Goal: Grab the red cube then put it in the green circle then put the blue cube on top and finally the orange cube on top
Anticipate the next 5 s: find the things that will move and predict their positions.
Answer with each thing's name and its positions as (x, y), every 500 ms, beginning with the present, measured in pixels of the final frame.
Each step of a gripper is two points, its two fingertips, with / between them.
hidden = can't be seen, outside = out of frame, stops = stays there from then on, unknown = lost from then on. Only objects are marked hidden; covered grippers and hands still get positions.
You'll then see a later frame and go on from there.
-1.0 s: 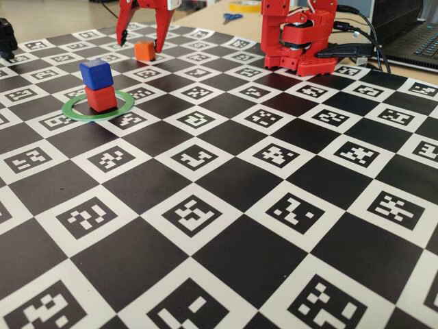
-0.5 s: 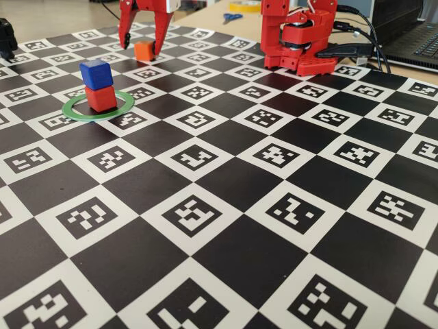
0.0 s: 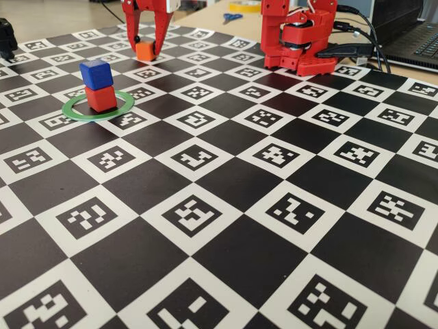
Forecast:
orange cube: (146, 51) (144, 51) (133, 33) (118, 10) (109, 3) (102, 12) (96, 24) (98, 34) (92, 37) (91, 42) (90, 47)
red robot gripper: (136, 51)/(157, 55) (134, 51)/(156, 56) (123, 34)/(146, 37) (104, 10)/(132, 11) (92, 4)/(123, 4) (84, 15)/(118, 14) (77, 29)/(112, 28) (79, 40)/(114, 37) (73, 43)/(109, 40) (72, 48)/(107, 45) (72, 54)/(106, 50)

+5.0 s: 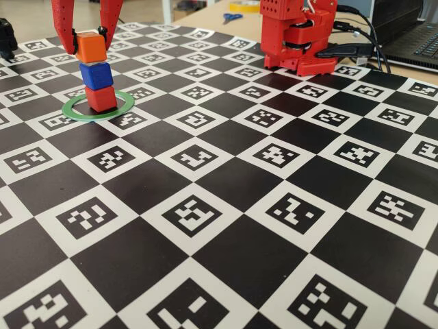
red robot gripper: (72, 54)/(106, 50) (65, 55)/(111, 52) (58, 56)/(115, 53) (53, 57)/(119, 54) outside outside (201, 23)/(199, 21) (225, 62)/(222, 60) (234, 80)/(230, 79) (238, 82)/(234, 81) (238, 82)/(234, 81)

